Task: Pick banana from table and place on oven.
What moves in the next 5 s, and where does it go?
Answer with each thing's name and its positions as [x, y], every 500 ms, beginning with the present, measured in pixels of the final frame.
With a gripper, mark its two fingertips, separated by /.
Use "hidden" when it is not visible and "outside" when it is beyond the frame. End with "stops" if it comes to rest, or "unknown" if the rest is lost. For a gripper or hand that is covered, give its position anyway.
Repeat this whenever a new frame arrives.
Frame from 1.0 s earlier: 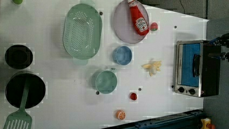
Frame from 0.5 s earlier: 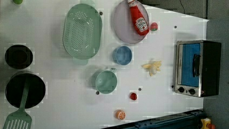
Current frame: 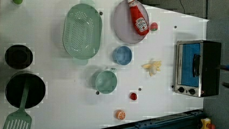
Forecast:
peeled toy banana: [152, 67] [152, 67] [152, 67] [152, 67] [159, 66] [171, 63] [184, 60] [198, 64] [211, 68] [221, 72] [216, 72]
black robot gripper: [216, 67]/[222, 84] [166, 66]/[175, 79] [157, 64]/[165, 75] [151, 65]/[158, 75] [153, 65]/[160, 73] [164, 64]/[171, 71] [175, 62]/[183, 69] [190, 66]/[198, 72] [206, 69]/[213, 76] [217, 72]/[224, 79] [212, 72]/[219, 79]

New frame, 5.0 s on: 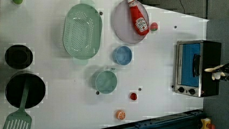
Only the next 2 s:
peeled toy banana: [216, 72] [211, 70] stops
black robot gripper: [212, 72]/[219, 79] [218, 65]/[223, 77] [204, 61]/[211, 73] [205, 53]/[215, 68] outside

